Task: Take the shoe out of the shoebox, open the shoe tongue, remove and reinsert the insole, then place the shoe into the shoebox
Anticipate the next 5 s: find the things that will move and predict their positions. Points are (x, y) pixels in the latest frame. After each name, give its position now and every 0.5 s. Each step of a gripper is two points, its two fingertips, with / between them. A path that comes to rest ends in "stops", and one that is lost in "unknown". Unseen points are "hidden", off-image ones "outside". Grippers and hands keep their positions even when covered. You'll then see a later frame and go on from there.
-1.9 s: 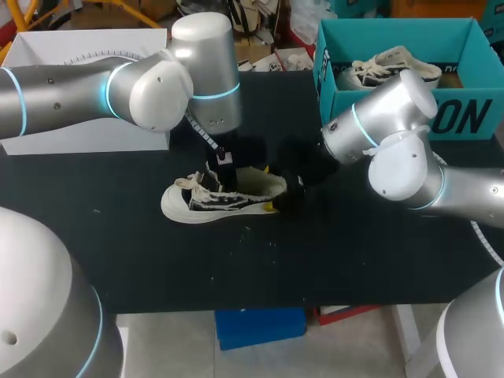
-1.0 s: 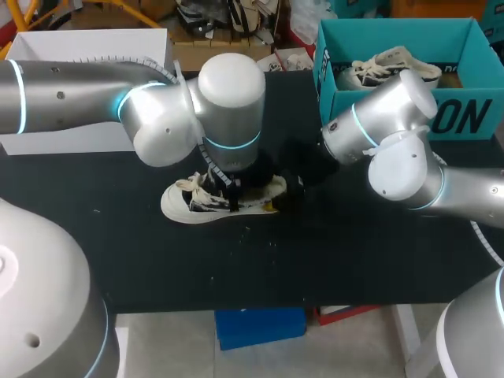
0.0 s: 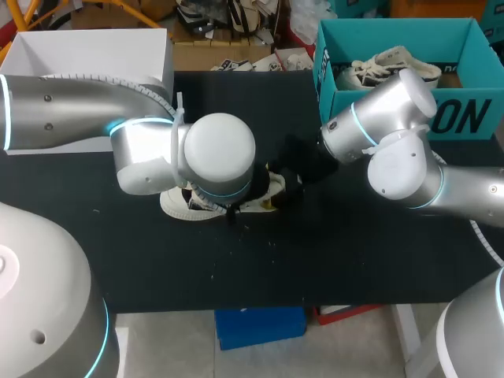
robot's left gripper: (228, 195)/(229, 203) (230, 202)/(230, 204) (231, 200)/(231, 200) (229, 194)/(229, 194) (224, 189)/(224, 189) (223, 185)/(223, 185) (222, 184)/(222, 184) (230, 176)/(230, 176) (233, 174)/(233, 174) (235, 175)/(235, 175) (236, 184)/(236, 184)

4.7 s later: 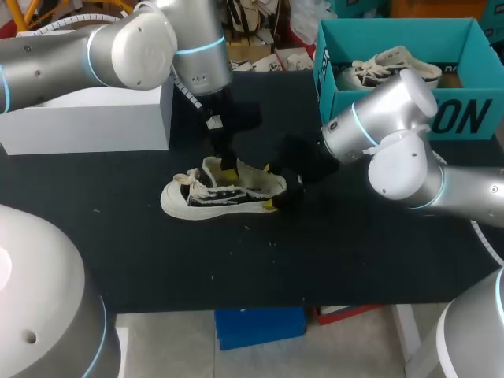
robot's left gripper: (235, 179)/(235, 179) (237, 187)/(237, 187) (235, 199)/(235, 199) (236, 206)/(236, 206) (239, 205)/(239, 207) (238, 204)/(238, 210) (235, 205)/(234, 213) (233, 200)/(232, 208) (233, 193)/(233, 202) (233, 199)/(234, 200) (233, 199)/(233, 200)

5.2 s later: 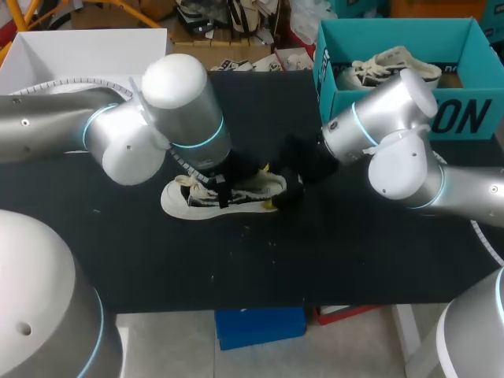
blue insole: (228, 198) (230, 194) (231, 192) (232, 193) (232, 193) (232, 193) (232, 192) (232, 191) (234, 183) (242, 163) (238, 145)
robot's left gripper: (233, 200)/(233, 201) (230, 196)/(230, 196) (229, 194)/(229, 195) (240, 189)/(241, 205) (239, 186)/(241, 208) (250, 186)/(252, 204) (259, 185)/(260, 201) (261, 193)/(261, 196) (249, 188)/(250, 191) (257, 155)/(257, 158) (245, 125)/(244, 127)

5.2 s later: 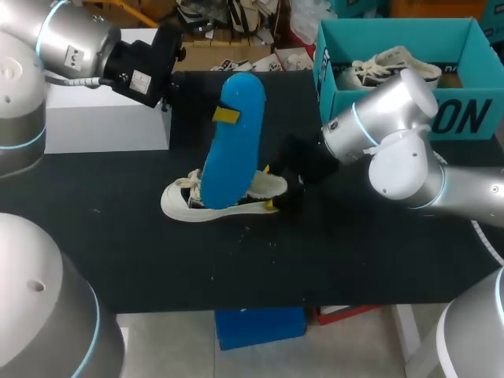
blue insole: (233, 143) (233, 139) (243, 122) (252, 105) (258, 96) stops
robot's left gripper: (240, 116)/(239, 117) (239, 111)/(239, 113) (251, 83)/(250, 85) (253, 62)/(252, 63) stops
robot's right gripper: (262, 207)/(260, 183) (262, 207)/(260, 183) (262, 207)/(260, 183) (262, 207)/(260, 183) (262, 207)/(260, 183) (274, 212)/(273, 183) (274, 211)/(275, 180) (268, 208)/(268, 177) (263, 207)/(262, 176) (259, 206)/(256, 175) (266, 206)/(262, 175)

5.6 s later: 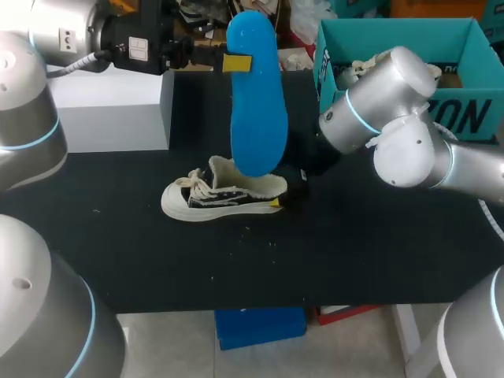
robot's right gripper: (270, 206)/(266, 176) (270, 208)/(266, 179) (268, 212)/(266, 183) (280, 207)/(276, 178) (275, 193)/(274, 165) (266, 189)/(263, 161) (252, 187)/(247, 159) (237, 188)/(232, 161) (233, 184)/(230, 173) (231, 179)/(231, 178) (235, 163)/(235, 162)

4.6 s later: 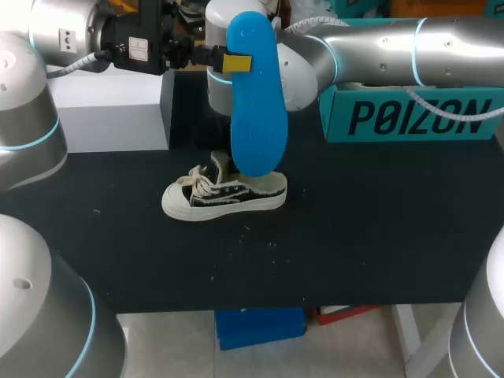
black and white canvas sneaker: (224, 190) (229, 183) (235, 177) (240, 170) (247, 175) (254, 179) stops
robot's right gripper: (231, 179)/(231, 178) (243, 160)/(243, 160) (254, 156)/(254, 156) (255, 165)/(256, 165) (266, 178)/(266, 178) (270, 184)/(271, 184) (259, 181)/(278, 181) (254, 158)/(293, 164) (264, 150)/(299, 161) (266, 149)/(298, 162) (276, 135)/(300, 152)

